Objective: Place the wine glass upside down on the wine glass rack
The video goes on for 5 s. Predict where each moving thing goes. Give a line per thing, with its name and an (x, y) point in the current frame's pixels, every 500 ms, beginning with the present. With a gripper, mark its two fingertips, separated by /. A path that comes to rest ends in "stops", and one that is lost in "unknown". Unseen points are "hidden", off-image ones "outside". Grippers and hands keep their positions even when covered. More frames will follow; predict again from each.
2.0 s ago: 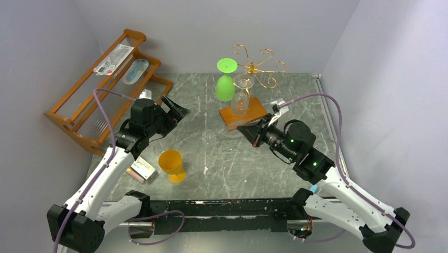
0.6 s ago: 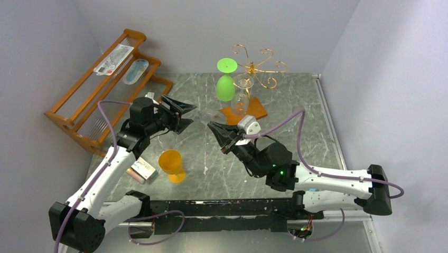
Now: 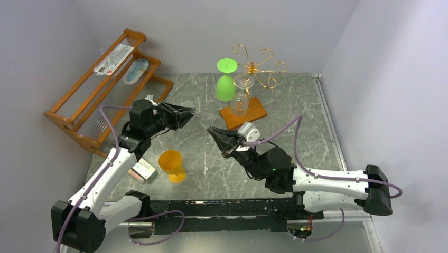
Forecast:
clear champagne flute: (202, 117) (203, 114) (200, 111) (194, 114) (195, 123) (195, 128) (199, 125) (227, 106) (255, 87) (279, 74) (298, 68)
robot's left gripper: (193, 113)/(194, 109) (193, 100)/(193, 100) (185, 85)/(185, 85) (190, 91)/(190, 92) (195, 108)/(195, 109) (196, 113)/(196, 114) (195, 113)/(195, 114) (192, 104)/(195, 122) (188, 100)/(196, 117) stops
robot's right gripper: (209, 127)/(209, 127) (209, 132)/(210, 131) (218, 139)/(231, 128) (219, 134)/(232, 124) (192, 130)/(206, 119) (188, 126)/(192, 122) (189, 127)/(191, 122) (203, 119)/(206, 116) (247, 81)/(251, 78) (277, 66)/(283, 65) (298, 58)/(304, 58)

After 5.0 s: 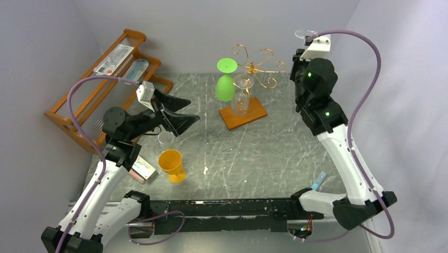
clear champagne flute: (298, 68) (305, 74) (296, 78) (286, 77) (280, 76) (273, 78) (271, 78) (275, 78) (277, 78) stops
robot's right gripper: (298, 58)/(303, 58) (307, 65)/(312, 65) (294, 74)/(298, 73) (282, 72)/(285, 71) (277, 71)/(279, 69) (268, 73)/(270, 71) (267, 78)/(268, 76) (270, 76)/(272, 74) (275, 73)/(277, 71) (273, 73)/(275, 72) (270, 75)/(277, 71)

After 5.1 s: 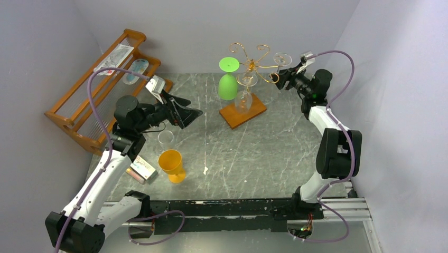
orange wine glass: (172, 166) (172, 166) (172, 166) (172, 166) (172, 166) (172, 166) (184, 161) (203, 146) (207, 111) (198, 88) (196, 87)
robot's left gripper: (190, 102)/(201, 111) (184, 101)/(198, 110) (174, 102)/(190, 108) (166, 117)/(183, 125) (169, 145)/(182, 150) (174, 161)/(185, 164) (188, 164)/(189, 164) (204, 150)/(204, 150) (201, 121)/(201, 122) (189, 101)/(189, 101) (185, 101)/(185, 101)
robot's right gripper: (271, 75)/(278, 71) (276, 78)/(289, 75) (297, 83)/(309, 88) (291, 121)/(298, 129) (287, 133)/(293, 141) (286, 134)/(292, 141) (286, 135)/(291, 143) (281, 131)/(287, 140) (257, 119)/(263, 118) (231, 119)/(233, 108) (216, 108)/(216, 99)

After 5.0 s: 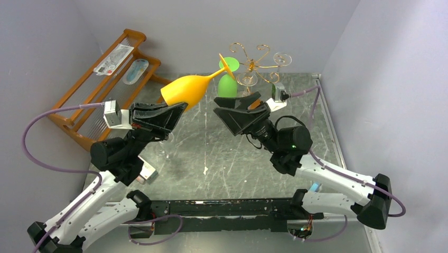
orange wine glass: (196, 87) (193, 90) (192, 92) (196, 94) (208, 103) (218, 117) (219, 123) (220, 124) (221, 125) stops
robot's left gripper: (185, 101)/(185, 101) (184, 105)/(184, 106) (184, 109)/(184, 110) (175, 105)/(186, 123) (157, 102)/(172, 117) (195, 106)/(200, 118) (211, 115)/(214, 117) (218, 122)/(218, 122) (218, 123)/(218, 123) (219, 126)/(219, 126) (219, 126)/(219, 126)
robot's right gripper: (216, 107)/(216, 97) (208, 79)/(209, 76) (206, 77)/(207, 77) (213, 79)/(213, 79) (213, 93)/(214, 92) (217, 112)/(218, 111) (216, 120)/(217, 118) (219, 125)/(220, 124) (224, 148)/(233, 133) (219, 138)/(225, 134) (228, 128)/(230, 127)

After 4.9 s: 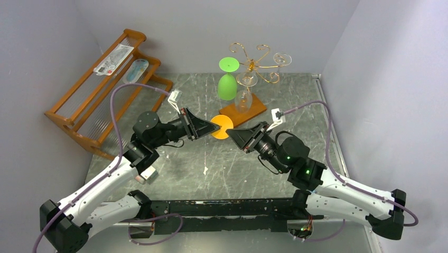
orange wine glass: (222, 127) (227, 127) (241, 124) (263, 131) (283, 120) (288, 101) (285, 89) (282, 84) (279, 80) (275, 79) (268, 82)
robot's left gripper: (219, 126)/(219, 126) (219, 127)/(220, 127) (204, 120)/(216, 121) (195, 122)/(210, 122) (195, 123)/(210, 123) (199, 124)/(214, 125) stops
robot's right gripper: (227, 129)/(229, 129) (227, 126)/(227, 126) (238, 121)/(238, 121) (258, 124)/(258, 124) (283, 112)/(283, 112) (290, 90)/(290, 90) (290, 77)/(290, 78) (284, 74)/(284, 74) (282, 72)/(282, 72) (276, 71)/(276, 71) (272, 73)/(272, 73)

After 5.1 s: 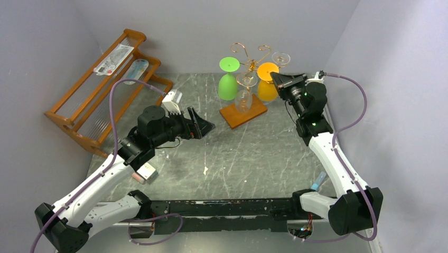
orange wine glass: (267, 82) (270, 85) (276, 86) (273, 95) (271, 94) stops
clear wine glass: (169, 145) (169, 145) (169, 145) (169, 145) (169, 145) (169, 145) (169, 145) (169, 145) (176, 143) (200, 130) (220, 140)
robot's left gripper: (199, 124)/(214, 125) (199, 124)/(213, 125) (199, 124)/(213, 125) (197, 125)/(213, 126) (183, 114)/(202, 116) (172, 121)/(189, 123) (170, 135)/(184, 136) (173, 139)/(179, 139) (184, 138)/(185, 138) (197, 125)/(199, 125) (217, 135)/(218, 135)
robot's right gripper: (272, 74)/(272, 74) (275, 76)/(275, 76) (280, 76)/(280, 77) (281, 76)/(282, 80) (285, 77)/(288, 84) (294, 93)/(300, 99) (287, 105)/(295, 111) (286, 106)/(293, 111) (285, 110)/(291, 114) (267, 129)/(273, 136) (247, 135)/(249, 142)

